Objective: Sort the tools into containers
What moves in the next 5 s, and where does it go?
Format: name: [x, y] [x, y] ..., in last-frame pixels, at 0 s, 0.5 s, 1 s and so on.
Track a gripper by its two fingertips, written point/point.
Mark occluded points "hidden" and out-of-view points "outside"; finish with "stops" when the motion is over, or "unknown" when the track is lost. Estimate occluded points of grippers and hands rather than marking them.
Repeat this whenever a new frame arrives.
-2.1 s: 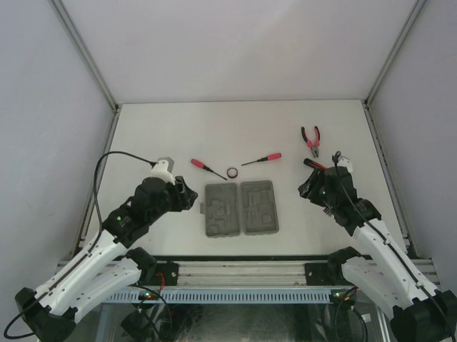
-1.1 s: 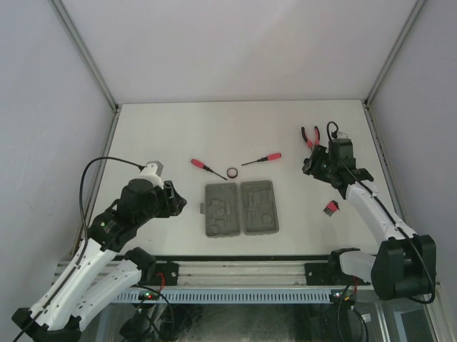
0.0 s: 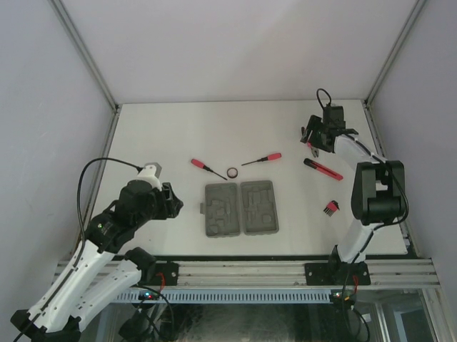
red and black pliers: [311, 141] [311, 141] [311, 141] [312, 141] [313, 141] [315, 140] [309, 134] [288, 148] [279, 172] [258, 187] [246, 189]
robot's left gripper: [170, 203]/[182, 203] [172, 198]/[184, 197] [175, 197]/[187, 196] [175, 197]/[187, 197] [176, 196]/[188, 196] [176, 196]/[188, 196] [174, 193]/[186, 193] [174, 193]/[186, 192] [175, 192]/[186, 192] [182, 187]/[194, 188] [186, 180]/[200, 182]
robot's right gripper: [304, 140]/[318, 146] [306, 133]/[325, 136] [305, 139]/[323, 139] [306, 143]/[322, 143] [309, 143]/[319, 143] [312, 140]/[323, 140] [303, 132]/[314, 133] [284, 149]/[295, 148] [276, 176]/[286, 174] [252, 199]/[260, 194] [239, 195]/[248, 189]

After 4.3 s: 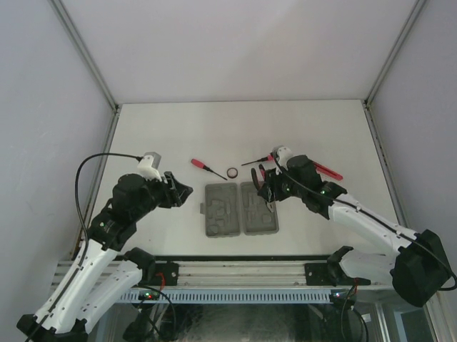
red and black pliers: [262, 187] [250, 188] [241, 191] [244, 201] [243, 208] [237, 211] [235, 212] [235, 211] [233, 210] [220, 197] [206, 181]
robot's left gripper: [180, 188]/[191, 188] [187, 185]/[201, 187] [180, 180]/[194, 184] [184, 184]/[198, 189] [205, 193]/[217, 200] [218, 203]/[230, 211] [225, 209]/[233, 215] [229, 212]/[231, 213] [226, 211]/[228, 213] [209, 196]/[211, 198] [195, 185]/[198, 186]
robot's right gripper: [259, 192]/[268, 188] [240, 198]/[249, 192] [235, 198]/[242, 189] [238, 207]/[241, 194] [243, 212]/[243, 200] [240, 214]/[237, 203] [240, 215]/[237, 204] [240, 215]/[236, 204] [239, 218]/[234, 195] [237, 210]/[249, 180] [234, 202]/[255, 186]

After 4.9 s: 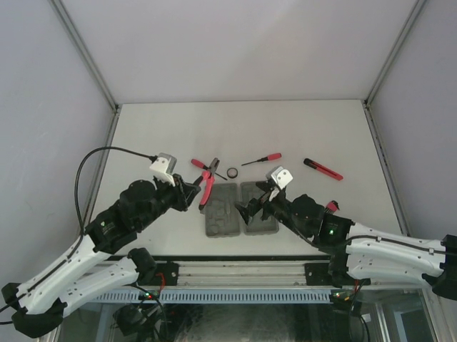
red and black pliers: [206, 181] [200, 178] [197, 179] [203, 184] [211, 191] [219, 197] [220, 197] [220, 197] [225, 203] [228, 206] [229, 206]
robot's left gripper: [196, 186]/[199, 186] [187, 181]/[190, 182] [185, 182]/[188, 183] [191, 185]/[194, 186] [202, 192]/[205, 193] [209, 196]/[212, 198] [210, 199]/[212, 200] [210, 199]/[213, 201] [211, 200]/[218, 206] [218, 207]/[225, 214] [223, 212]/[225, 214]
robot's right gripper: [234, 202]/[255, 184] [243, 189]/[263, 182] [245, 187]/[263, 183] [232, 186]/[247, 190] [226, 182]/[236, 194] [222, 183]/[228, 195] [221, 186]/[224, 193] [222, 186]/[225, 193] [224, 194]/[230, 198] [228, 194]/[234, 196] [227, 195]/[234, 196]

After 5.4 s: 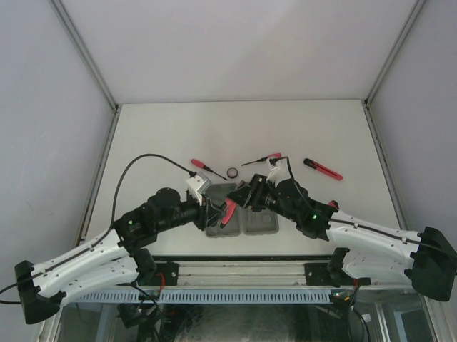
red and black pliers: [229, 204] [227, 201] [226, 202] [224, 201] [223, 200] [222, 200] [224, 199] [234, 200] [251, 205] [264, 208] [266, 210]
robot's left gripper: [223, 210]/[225, 212] [220, 207]/[223, 209] [219, 205]/[221, 207] [216, 202]/[218, 204] [215, 200]/[217, 202] [215, 201]/[217, 202] [216, 202]/[219, 203] [217, 202]/[224, 208] [210, 202]/[219, 207] [197, 199]/[210, 201] [183, 199]/[204, 199]
robot's right gripper: [227, 195]/[234, 196] [223, 191]/[232, 192] [221, 189]/[236, 190] [225, 189]/[242, 193] [221, 191]/[236, 200] [218, 193]/[227, 199] [222, 193]/[228, 198] [232, 193]/[240, 195] [247, 201]/[257, 201] [260, 201]/[271, 201] [262, 204]/[273, 203]

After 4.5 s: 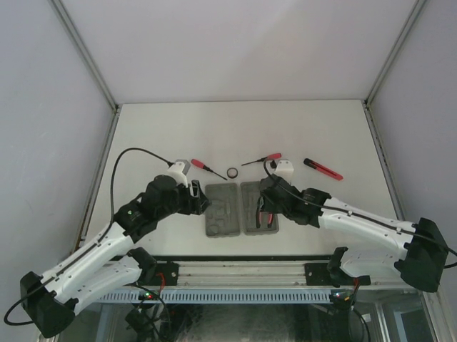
robot's left gripper: [196, 199]/[210, 201] [181, 199]/[203, 198] [169, 196]/[193, 194] [163, 192]/[188, 192] [164, 191]/[189, 191] [165, 191]/[190, 192] [165, 191]/[190, 192] [164, 191]/[189, 191] [168, 196]/[192, 193] stops
robot's right gripper: [261, 202]/[272, 201] [262, 204]/[273, 203] [261, 204]/[272, 202] [261, 205]/[271, 203] [261, 206]/[271, 204] [260, 205]/[271, 203] [259, 201]/[271, 199] [256, 197]/[268, 196] [260, 202]/[271, 200] [263, 194]/[275, 193] [263, 198]/[273, 197]

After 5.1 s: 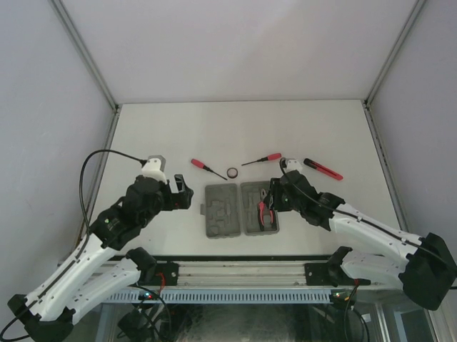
robot's left gripper: [167, 191]/[191, 191] [165, 190]/[189, 190] [165, 190]/[189, 189] [165, 190]/[189, 190] [166, 190]/[189, 190] [166, 190]/[190, 189] [166, 190]/[190, 189] [166, 190]/[190, 189] [177, 203]/[197, 201] [190, 212]/[208, 210] [198, 216]/[210, 214]
robot's right gripper: [265, 200]/[273, 200] [266, 204]/[269, 203] [271, 210]/[274, 210] [271, 213]/[273, 212] [270, 214]/[271, 214] [269, 214]/[270, 214] [276, 209]/[276, 209] [273, 204]/[276, 203] [276, 211]/[283, 210] [276, 216]/[285, 215] [274, 215]/[283, 214]

